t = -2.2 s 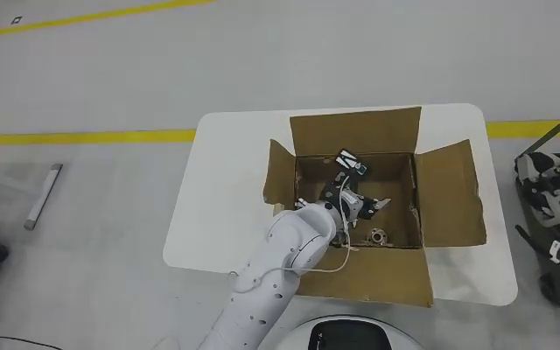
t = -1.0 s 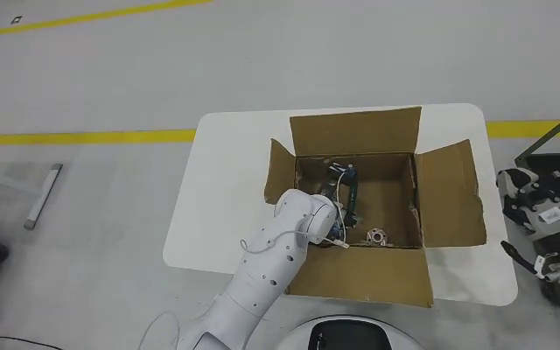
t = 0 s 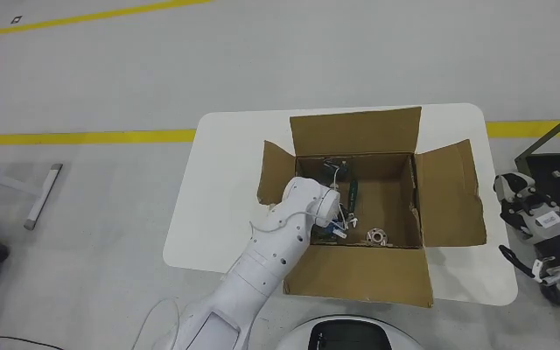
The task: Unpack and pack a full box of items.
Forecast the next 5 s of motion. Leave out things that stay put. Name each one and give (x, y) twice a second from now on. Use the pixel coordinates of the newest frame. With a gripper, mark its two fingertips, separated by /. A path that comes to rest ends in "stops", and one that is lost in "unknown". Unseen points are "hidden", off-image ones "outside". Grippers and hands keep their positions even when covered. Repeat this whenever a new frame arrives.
clear plastic bottle: (323, 210) (323, 210) (323, 210) (317, 201) (301, 179) (285, 157) (225, 181) (246, 214) (254, 221) (249, 221) (243, 220)
robot's left gripper: (308, 200)/(353, 220) (307, 203)/(350, 220) (309, 206)/(343, 219) (316, 205)/(338, 213) (329, 185)/(354, 195) (276, 148)/(306, 156) (205, 172)/(233, 172) (238, 213)/(261, 215) (240, 216)/(274, 218) (230, 206)/(277, 208) (229, 205)/(275, 207)
robot's right gripper: (495, 176)/(495, 176) (492, 177)/(493, 177) (490, 177)/(491, 177) (488, 175)/(488, 175) (486, 174)/(487, 174) (475, 175)/(476, 175) (468, 177)/(469, 177) (470, 177)/(471, 177) (470, 174)/(471, 174) (415, 187)/(416, 187) (390, 190)/(391, 189)

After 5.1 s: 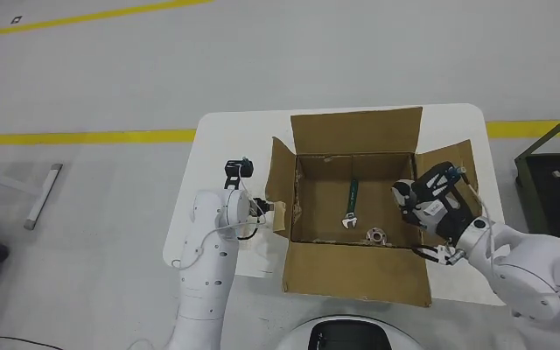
robot's right gripper: (390, 190)/(390, 190) (376, 184)/(377, 183) (372, 183)/(372, 182) (371, 189)/(372, 189) (355, 195)/(366, 193) (347, 198)/(367, 194) (345, 200)/(365, 196) (344, 203)/(363, 199) (353, 201)/(353, 201) (352, 207)/(352, 206) (356, 200)/(356, 199)

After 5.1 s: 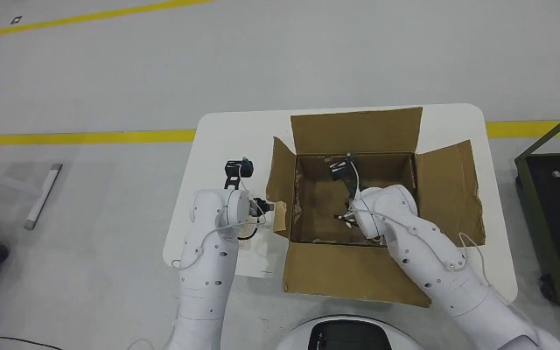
green-handled adjustable wrench: (352, 204) (352, 204) (352, 204) (352, 204) (352, 204) hidden (353, 199) (356, 196) (382, 175) (465, 150) (518, 180)
robot's right gripper: (356, 199)/(357, 198) (348, 202)/(367, 196) (347, 204)/(368, 198) (346, 206)/(364, 201) (352, 208)/(356, 206) (348, 211)/(351, 209) (353, 204)/(357, 202) (352, 203)/(355, 200) (373, 181)/(377, 179) (461, 152)/(466, 151) (535, 187)/(541, 188)

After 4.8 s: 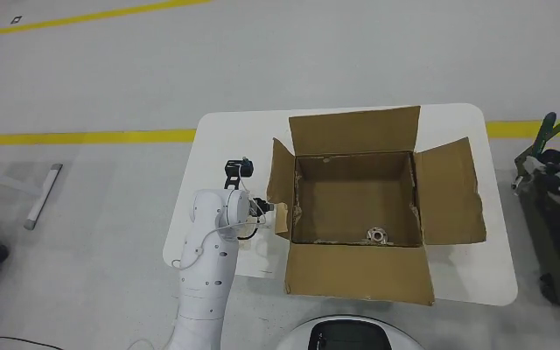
green-handled adjustable wrench: (534, 152) (495, 222) (464, 235) (462, 238) (460, 239) hidden hidden hidden (460, 239) stops
robot's right gripper: (526, 159)/(532, 160) (493, 227)/(498, 227) (465, 237)/(469, 236) (459, 230)/(481, 229) (501, 147)/(501, 147) (396, 179)/(396, 179) (386, 191)/(386, 191) (383, 196)/(383, 195) (368, 218)/(368, 218) (366, 230)/(378, 221) (364, 237)/(382, 225)

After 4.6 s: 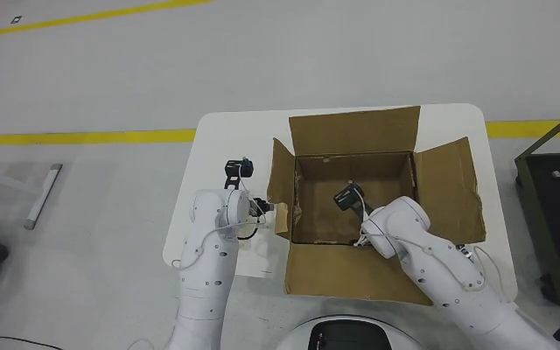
round metal flange: hidden hidden hidden hidden hidden hidden hidden hidden (434, 173) (459, 173) (484, 173)
robot's right gripper: (366, 231)/(380, 222) (365, 238)/(384, 226) (365, 240)/(386, 227) (364, 239)/(388, 223) (367, 241)/(389, 227) (371, 239)/(384, 230) (371, 233)/(378, 229) (372, 197)/(381, 192) (436, 166)/(449, 164) (474, 173)/(488, 173) (475, 172)/(488, 172)

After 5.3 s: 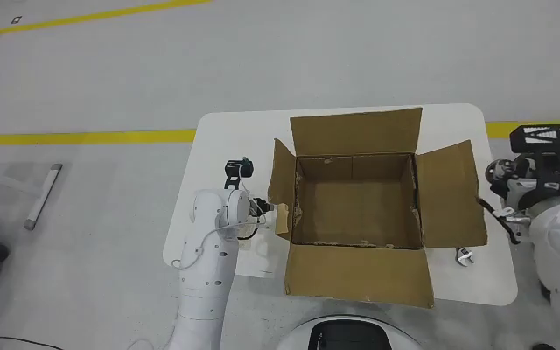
round metal flange: (500, 172) (506, 218) (497, 229) (490, 231) hidden hidden hidden (484, 237) stops
robot's left gripper: (229, 205)/(275, 207) (229, 205)/(275, 207) (229, 205)/(275, 207) (229, 205)/(275, 207) (229, 205)/(275, 207) (229, 205)/(275, 207) (229, 205)/(275, 207) (229, 205)/(275, 207) (225, 202)/(272, 205) (218, 208)/(262, 216) (220, 211)/(262, 223)
robot's right gripper: (498, 169)/(512, 169) (508, 217)/(520, 220) (500, 225)/(511, 227) (486, 228)/(497, 229) (480, 228)/(491, 228) (474, 229)/(497, 231) (533, 188)/(534, 188) outside outside (553, 143)/(554, 143) (548, 145)/(549, 145)

